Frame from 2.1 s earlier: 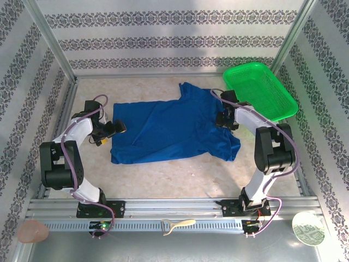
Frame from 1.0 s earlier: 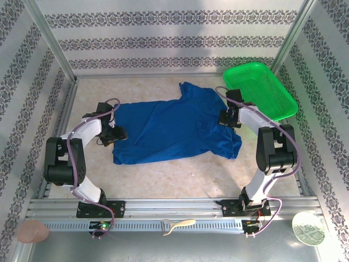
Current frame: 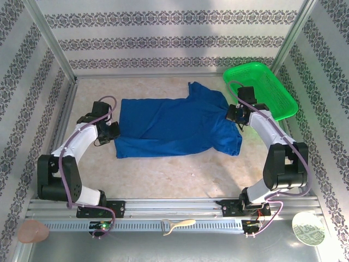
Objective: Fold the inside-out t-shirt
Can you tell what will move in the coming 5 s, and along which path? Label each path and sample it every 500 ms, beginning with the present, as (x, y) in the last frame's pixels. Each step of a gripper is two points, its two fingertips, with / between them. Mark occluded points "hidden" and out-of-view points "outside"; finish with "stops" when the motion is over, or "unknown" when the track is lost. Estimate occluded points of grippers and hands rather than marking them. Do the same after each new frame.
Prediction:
robot's left gripper: (116, 136)/(116, 136) (115, 129)/(115, 129) (111, 125)/(127, 119) (113, 151)/(128, 143) (121, 155)/(131, 148) (116, 145)/(116, 145) (104, 144)/(110, 139) (114, 154)/(125, 145) (115, 145)/(115, 145) (104, 146)/(110, 141) (116, 151)/(127, 144)
robot's right gripper: (233, 117)/(233, 117) (234, 117)/(235, 117) (231, 117)/(240, 122) (230, 147)/(240, 152) (227, 152)/(235, 155) (233, 149)/(233, 149) (237, 148)/(237, 148) (236, 148)/(236, 148) (240, 143)/(240, 143) stops

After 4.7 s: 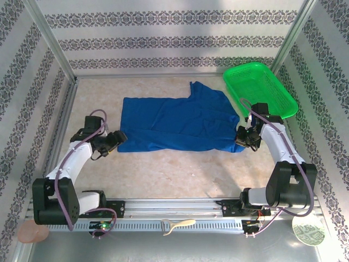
blue t-shirt: (184, 122) (184, 122) (184, 122) (181, 125) (175, 131) (174, 132) stops
robot's left gripper: (113, 148)/(124, 140) (116, 149)/(128, 142) (121, 147)/(124, 146) (116, 146)/(116, 146) (110, 156)/(110, 156) (98, 155)/(112, 149) (108, 149)/(124, 140) (109, 155)/(125, 145) stops
robot's right gripper: (239, 143)/(239, 143) (239, 141)/(239, 141) (238, 141)/(239, 141) (239, 143)/(239, 143) (232, 146)/(233, 146) (233, 135)/(245, 141) (231, 147)/(239, 151) (198, 129)/(207, 128) (193, 135)/(200, 133) (197, 133)/(197, 133) (196, 124)/(196, 123)

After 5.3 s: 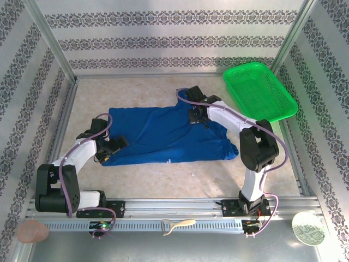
blue t-shirt: (172, 132) (172, 130) (172, 130) (172, 130) (172, 130) (172, 130) (172, 130) (173, 138) (173, 145) stops
robot's left gripper: (109, 156)/(125, 146) (109, 157)/(125, 147) (109, 156)/(125, 146) (109, 156)/(125, 146) (109, 156)/(125, 146) (111, 155)/(126, 144) (113, 153)/(128, 143) (112, 155)/(126, 143) (101, 159)/(115, 145) (100, 119)/(116, 110) (103, 121)/(118, 114)
robot's right gripper: (198, 119)/(198, 119) (190, 119)/(199, 119) (213, 125)/(222, 126) (216, 129)/(216, 129) (223, 122)/(223, 122) (224, 136)/(236, 139) (233, 150)/(233, 150) (239, 158)/(239, 158) (241, 157)/(248, 163) (211, 96)/(220, 99) (201, 100)/(209, 101)

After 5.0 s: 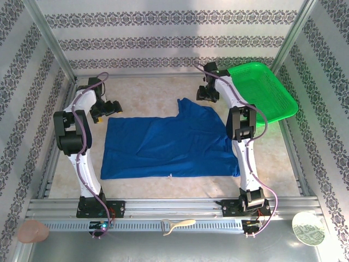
blue t-shirt: (173, 145) (173, 145) (174, 145) (174, 145) (174, 145) (174, 145) (174, 146) (174, 151) (174, 154) stops
robot's left gripper: (103, 121)/(118, 114) (105, 124)/(120, 117) (105, 125)/(117, 119) (106, 116)/(119, 110) (109, 119)/(119, 116) (115, 118)/(115, 118) (111, 115)/(111, 115) (103, 127)/(103, 127) (105, 140)/(106, 139) (99, 132)/(107, 123) (115, 137)/(122, 129)
robot's right gripper: (201, 99)/(209, 101) (211, 108)/(211, 108) (213, 102)/(222, 105) (193, 97)/(202, 99) (194, 103)/(200, 105) (196, 103)/(196, 103) (203, 98)/(203, 98) (208, 122)/(208, 122) (206, 141)/(211, 143) (202, 138)/(212, 140) (195, 141)/(203, 142)

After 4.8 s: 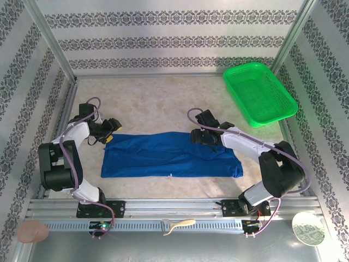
robot's left gripper: (113, 136)/(120, 128) (115, 140)/(123, 132) (115, 140)/(123, 132) (114, 138)/(122, 130) (114, 138)/(122, 129) (114, 138)/(122, 129) (114, 138)/(122, 129) (113, 133)/(121, 125) (107, 130)/(116, 124) (107, 137)/(114, 132) (111, 128)/(111, 128)
robot's right gripper: (194, 138)/(205, 139) (201, 143)/(201, 143) (194, 164)/(199, 163) (212, 148)/(221, 151) (196, 144)/(207, 144) (200, 146)/(200, 146) (211, 148)/(211, 148) (229, 164)/(234, 167) (201, 148)/(206, 150) (200, 152)/(204, 153) (202, 152)/(205, 154)

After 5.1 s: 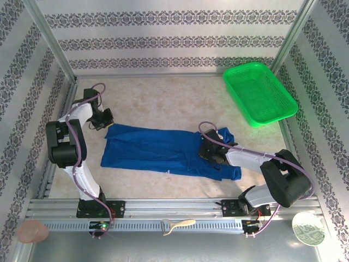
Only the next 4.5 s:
robot's left gripper: (111, 124)/(111, 124) (110, 118)/(117, 113) (130, 136)/(138, 129) (128, 133)/(136, 126) (127, 124)/(136, 117) (127, 125)/(136, 117) (127, 125)/(136, 117) (127, 130)/(136, 123) (134, 147)/(144, 141) (126, 140)/(137, 133)
robot's right gripper: (202, 152)/(205, 154) (202, 148)/(207, 150) (216, 144)/(220, 148) (223, 133)/(236, 142) (223, 145)/(237, 154) (221, 146)/(235, 154) (207, 147)/(219, 153) (217, 151)/(218, 151) (230, 144)/(230, 144) (221, 141)/(222, 141)

